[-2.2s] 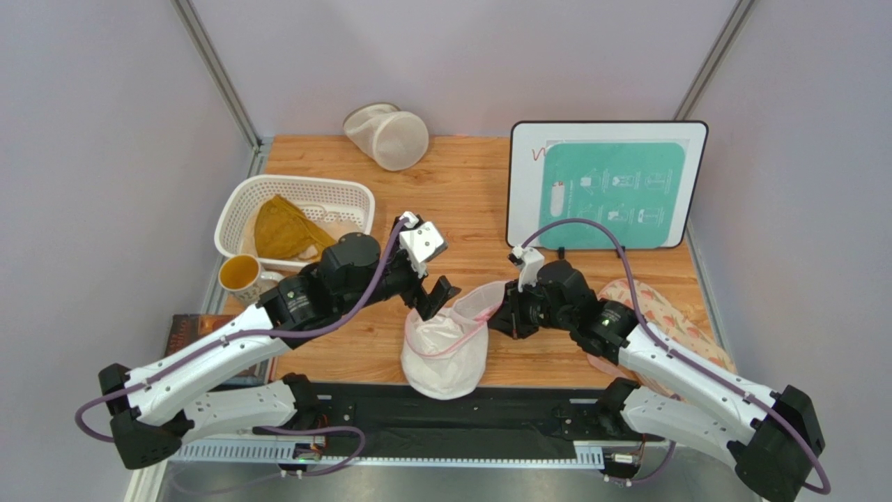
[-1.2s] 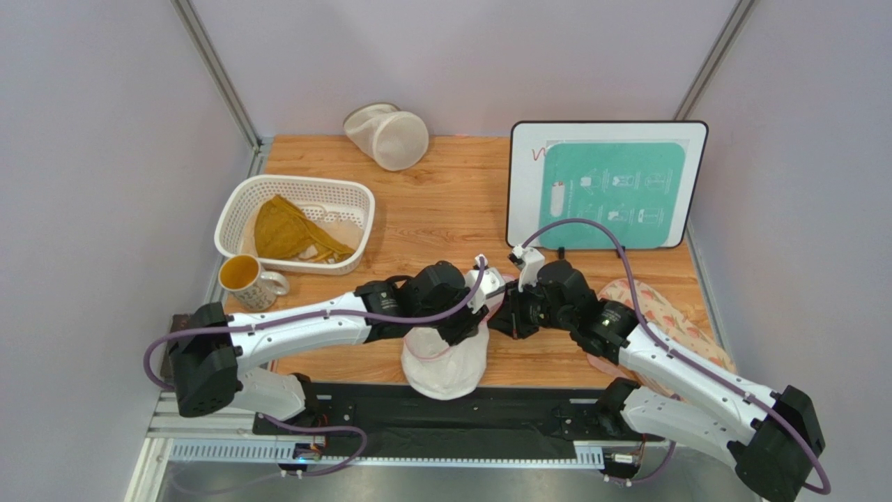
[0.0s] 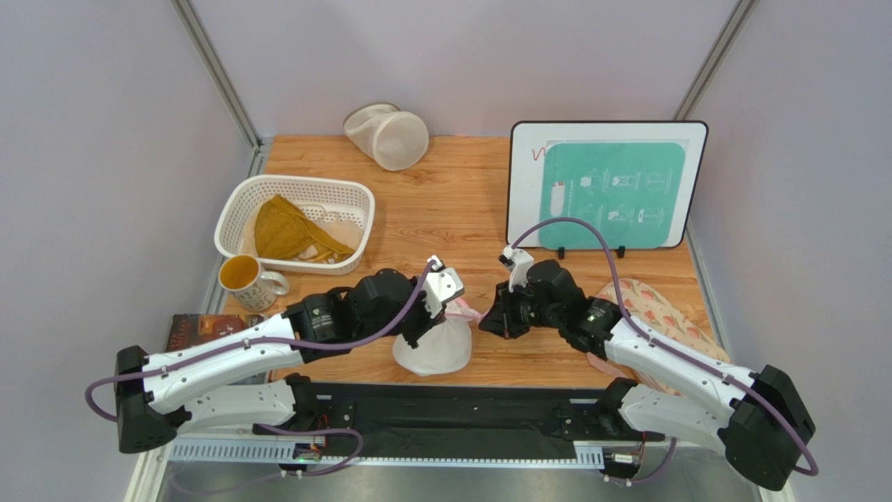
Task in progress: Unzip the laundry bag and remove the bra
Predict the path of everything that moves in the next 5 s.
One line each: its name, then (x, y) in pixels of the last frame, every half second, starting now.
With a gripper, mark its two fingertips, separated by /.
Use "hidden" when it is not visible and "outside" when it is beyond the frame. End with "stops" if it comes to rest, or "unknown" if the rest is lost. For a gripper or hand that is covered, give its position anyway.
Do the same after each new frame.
robot's left gripper: (445, 318)/(445, 318) (428, 319)/(428, 319) (420, 349)/(420, 349) (414, 363)/(414, 363) (398, 347)/(424, 372) (415, 307)/(443, 330) (428, 309)/(449, 320) (435, 318)/(452, 326) (437, 324)/(460, 333) (440, 334)/(458, 341) (446, 338)/(446, 338)
robot's right gripper: (482, 324)/(482, 324) (478, 321)/(478, 321) (481, 330)/(481, 330) (478, 348)/(501, 337) (460, 332)/(485, 316) (466, 333)/(492, 318) (482, 340)/(508, 327) (487, 342)/(512, 331) (489, 345)/(514, 334) (475, 340)/(503, 330) (462, 338)/(491, 328)

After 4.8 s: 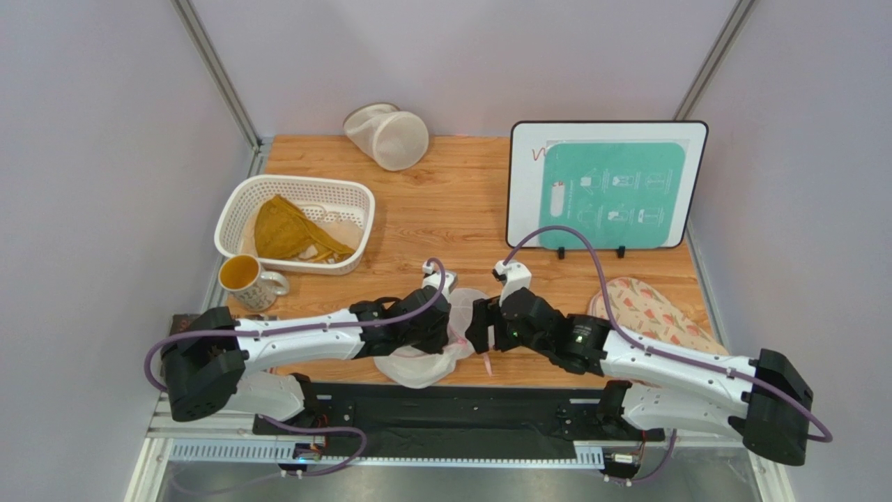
white mesh laundry bag with pink trim: (432, 340) (429, 339) (425, 339) (423, 338) (416, 336) (424, 326) (432, 314) (428, 317) (430, 317) (434, 318) (438, 318)
white bra: (420, 350) (418, 350) (415, 350) (413, 347) (410, 341) (422, 322) (427, 296) (410, 274) (373, 230) (345, 178) (323, 179)
robot's left gripper: (446, 339)/(447, 339) (446, 336)/(446, 336) (443, 333)/(443, 333) (432, 324)/(432, 324) (419, 305)/(419, 305) (434, 289)/(434, 289) (426, 253)/(426, 253) (400, 241)/(400, 241) (371, 179)/(371, 179) (331, 120)/(331, 120) (310, 125)/(310, 125)
robot's right gripper: (467, 334)/(496, 325) (455, 340)/(484, 328) (450, 341)/(464, 334) (453, 340)/(453, 340) (452, 343)/(452, 343) (451, 343)/(451, 343) (455, 341)/(455, 341) (459, 341)/(460, 341) (463, 340)/(464, 340) (454, 342)/(487, 323) (475, 334)/(508, 314)

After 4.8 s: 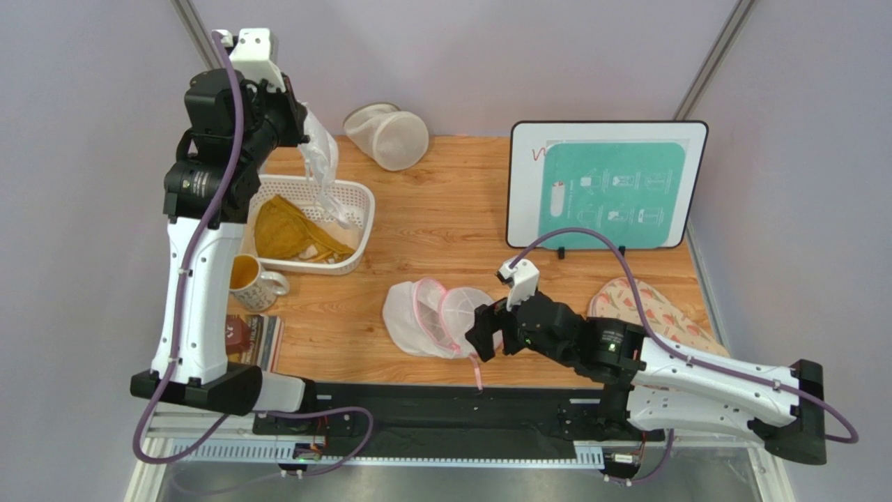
white mesh laundry bag with pink trim: (438, 318) (438, 318) (438, 318) (438, 318) (439, 319) (437, 318) (437, 316) (445, 318) (455, 323) (461, 325) (462, 326)
white bra: (321, 160) (328, 209) (336, 227) stops
robot's left gripper: (304, 109)/(304, 109) (321, 171)/(321, 171) (295, 196)/(335, 192) (381, 243)/(418, 255) (388, 288)/(421, 298) (391, 316)/(395, 317) (396, 323)/(396, 323) (412, 324)/(412, 324) (427, 323)/(427, 323) stops
robot's right gripper: (467, 336)/(501, 316) (479, 334)/(513, 315) (476, 335)/(512, 317) (488, 329)/(526, 327) (483, 334)/(516, 338) (475, 334)/(495, 336) (477, 335)/(477, 335) (480, 327)/(483, 327) (470, 323)/(490, 318) (443, 319)/(464, 309) (461, 323)/(463, 322)

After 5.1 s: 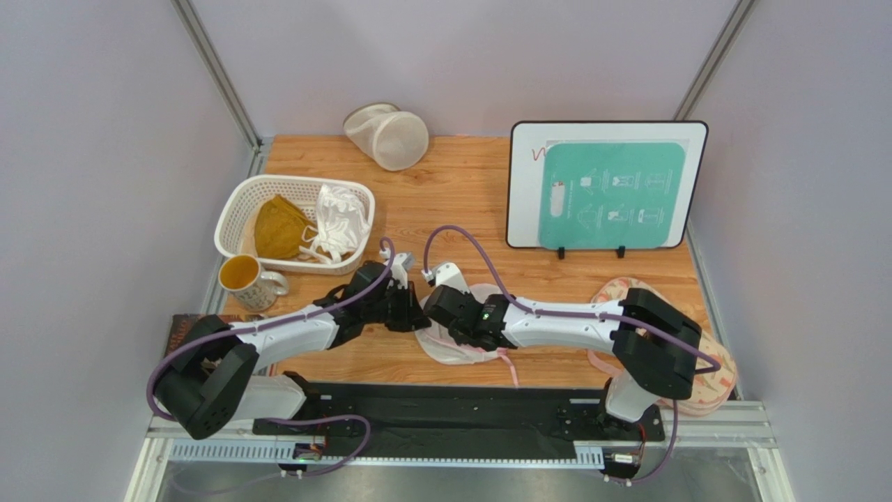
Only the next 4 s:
white mesh laundry bag with pink trim: (463, 326) (457, 330) (452, 345) (450, 350) (451, 353) (450, 350) stops
robot's left gripper: (430, 323)/(430, 323) (429, 328)/(429, 328) (430, 328)/(430, 328) (434, 327)/(434, 327) (436, 323)/(441, 323) (409, 304)/(437, 308) (375, 304)/(409, 306) (351, 288)/(388, 294) (326, 296)/(365, 303)
robot's right gripper: (462, 323)/(462, 323) (447, 322)/(447, 322) (427, 353)/(427, 353) (425, 350)/(425, 350) (424, 363)/(424, 363) (425, 361)/(425, 361) (410, 374)/(427, 344) (436, 334)/(471, 304) (543, 296)/(585, 297)

